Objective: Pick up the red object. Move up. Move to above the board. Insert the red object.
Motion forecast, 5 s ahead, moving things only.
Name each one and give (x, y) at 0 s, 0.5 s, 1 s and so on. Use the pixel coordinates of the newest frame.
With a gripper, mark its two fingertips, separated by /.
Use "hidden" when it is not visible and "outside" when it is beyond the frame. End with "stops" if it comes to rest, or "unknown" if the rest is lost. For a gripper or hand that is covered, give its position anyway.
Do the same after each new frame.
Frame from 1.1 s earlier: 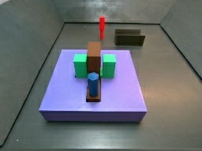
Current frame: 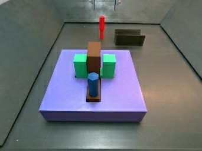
red peg: (102, 27) (102, 27) (102, 27) (103, 27) (103, 28) (103, 28) (102, 28) (103, 17) hidden hidden hidden
gripper: (114, 9)/(94, 9) (113, 17)/(94, 17) (112, 21)/(93, 20) (108, 23)/(97, 23) (107, 23)/(99, 23) (107, 24)/(98, 24) (106, 24)/(98, 23) (107, 11)/(98, 11) outside outside outside

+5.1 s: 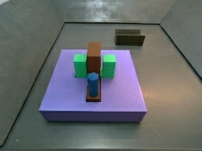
red peg: hidden hidden hidden (95, 1) (96, 9) (97, 22) (99, 34) (96, 39) (97, 43) (98, 48) (98, 49)
gripper: outside outside outside outside outside (105, 14)/(90, 13) (106, 29)/(93, 27) (103, 33)/(90, 32) (104, 38)/(91, 36) (104, 43)/(92, 42) (105, 43)/(93, 41)

